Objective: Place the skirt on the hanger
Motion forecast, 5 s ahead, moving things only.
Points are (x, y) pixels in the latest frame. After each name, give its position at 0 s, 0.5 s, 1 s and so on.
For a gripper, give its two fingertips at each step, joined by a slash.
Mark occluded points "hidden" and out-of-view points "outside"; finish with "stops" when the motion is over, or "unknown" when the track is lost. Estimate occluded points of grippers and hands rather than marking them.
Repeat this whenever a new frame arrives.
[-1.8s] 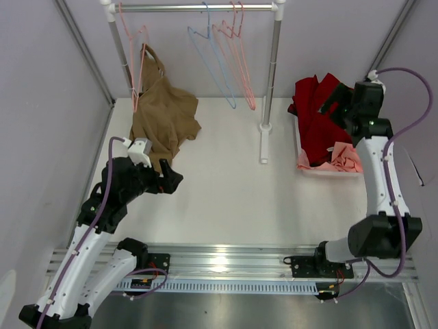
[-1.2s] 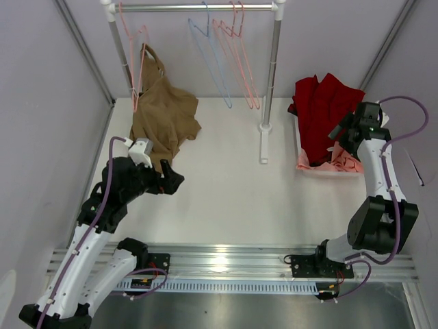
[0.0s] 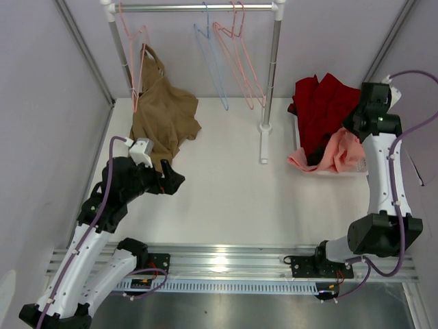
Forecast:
pink skirt: (334, 153) (310, 142) (282, 137) (268, 121) (227, 132) (215, 168) (219, 178) (222, 174) (232, 171) stops
robot's left gripper: (162, 174)/(184, 177) (162, 172)/(184, 175) (170, 170)/(190, 172) (174, 166)/(193, 168) (174, 154)/(190, 155) (190, 163)/(192, 163) (190, 179)/(191, 179) (199, 169)/(200, 169) (208, 172)/(209, 172) (214, 174)/(214, 173) (209, 171)/(210, 171)
robot's right gripper: (351, 126)/(351, 126) (305, 108)/(305, 108) (295, 86)/(295, 86) (270, 72)/(270, 72) (234, 74)/(234, 74) (222, 126)/(222, 126) (254, 166)/(254, 166) (254, 151)/(254, 151) (276, 156)/(276, 156) (287, 161)/(287, 161) (278, 157)/(278, 157)

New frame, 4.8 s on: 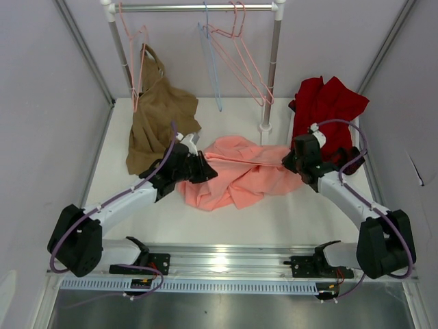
pink skirt: (237, 172) (237, 171) (233, 174) (228, 178) (225, 180) (223, 180) (223, 180) (224, 180) (224, 180) (226, 182) (229, 184)
robot's left gripper: (215, 173)/(216, 173) (212, 171)/(212, 171) (212, 173)/(213, 173) (189, 196)/(193, 195) (182, 195)/(193, 192) (180, 197)/(190, 194) (180, 197)/(191, 195) (181, 200)/(191, 197) (182, 200)/(192, 198) (183, 201)/(193, 199) (186, 197)/(199, 196)
robot's right gripper: (286, 160)/(286, 160) (277, 156)/(277, 156) (284, 163)/(284, 163) (264, 190)/(275, 194) (262, 195)/(276, 198) (257, 202)/(271, 199) (246, 201)/(260, 195) (231, 203)/(245, 196) (224, 207)/(238, 198) (229, 194)/(231, 192) (226, 177)/(226, 177)

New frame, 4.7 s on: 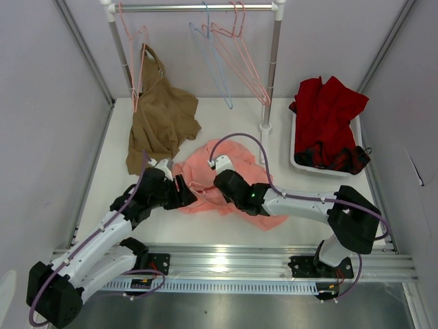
robot's left gripper: (184, 201)/(196, 198) (186, 196)/(200, 193) (186, 185)/(202, 182) (195, 193)/(212, 194) (196, 198)/(215, 203) (199, 193)/(199, 193) (200, 194)/(200, 194) (199, 190)/(199, 190) (193, 180)/(193, 180) (193, 175)/(193, 175) (194, 176)/(194, 176)
robot's right gripper: (228, 186)/(228, 186) (225, 174)/(225, 174) (226, 174)/(226, 174) (223, 171)/(223, 171) (220, 169)/(220, 169) (224, 167)/(224, 167) (232, 184)/(246, 177) (248, 193)/(265, 184) (248, 197)/(264, 188) (249, 202)/(264, 192) (252, 193)/(263, 186)

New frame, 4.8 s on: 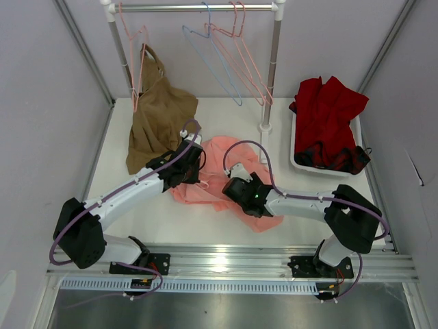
pink skirt: (227, 180) (227, 180) (226, 180) (226, 179) (228, 180) (229, 180) (230, 180) (231, 179) (228, 175) (228, 170) (226, 167)
robot's left gripper: (194, 176)/(194, 176) (193, 175)/(193, 175) (188, 174)/(188, 174) (186, 173)/(186, 173) (191, 176)/(191, 176) (191, 181)/(191, 181) (190, 180)/(200, 179) (198, 185)/(198, 185) (190, 168)/(190, 168) (193, 157)/(205, 157) (193, 148)/(207, 148)
robot's right gripper: (251, 197)/(262, 189) (255, 190)/(266, 184) (256, 193)/(267, 188) (264, 182)/(264, 182) (250, 166)/(250, 166) (249, 179)/(249, 179) (260, 180)/(260, 180) (259, 182)/(260, 182) (261, 183)/(262, 183) (257, 178)/(257, 178) (256, 175)/(256, 175)

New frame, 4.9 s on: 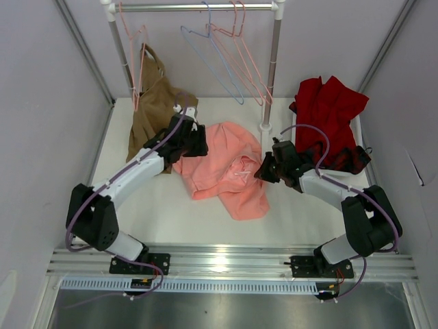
blue wire hanger: (213, 58) (212, 57) (213, 58) (207, 57) (207, 59) (204, 59) (206, 57) (205, 56) (200, 55) (192, 67) (179, 100)
robot's left gripper: (193, 149)/(207, 149) (188, 72)/(208, 66) (204, 65)/(226, 58) (207, 64)/(218, 61) (195, 61)/(211, 57) (194, 45)/(205, 43) (203, 43)/(210, 42) (207, 39)/(207, 39) (201, 31)/(201, 31) (197, 45)/(197, 45) (181, 79)/(181, 79)

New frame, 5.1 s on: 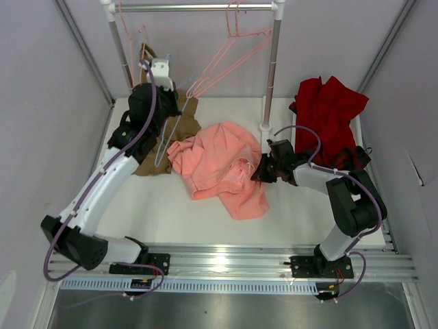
blue wire hanger: (173, 113) (165, 150) (184, 192) (199, 194) (204, 186) (207, 184) (211, 185) (213, 189) (216, 192) stops
robot's left gripper: (176, 94)/(176, 94) (169, 131)/(169, 131) (192, 178)/(192, 178) (205, 178)/(205, 178) (209, 173)/(209, 173) (211, 170)/(211, 170) (216, 175)/(216, 175) (219, 178)/(219, 178) (221, 180)/(221, 180) (224, 182)/(224, 182) (225, 184)/(225, 184)
robot's right gripper: (252, 178)/(252, 178) (253, 178)/(253, 178) (254, 179)/(254, 179) (253, 179)/(253, 179) (253, 179)/(253, 179) (253, 179)/(253, 179) (253, 179)/(253, 179) (252, 178)/(260, 180) (261, 175)/(266, 176) (264, 178)/(266, 178) (263, 176)/(263, 176)

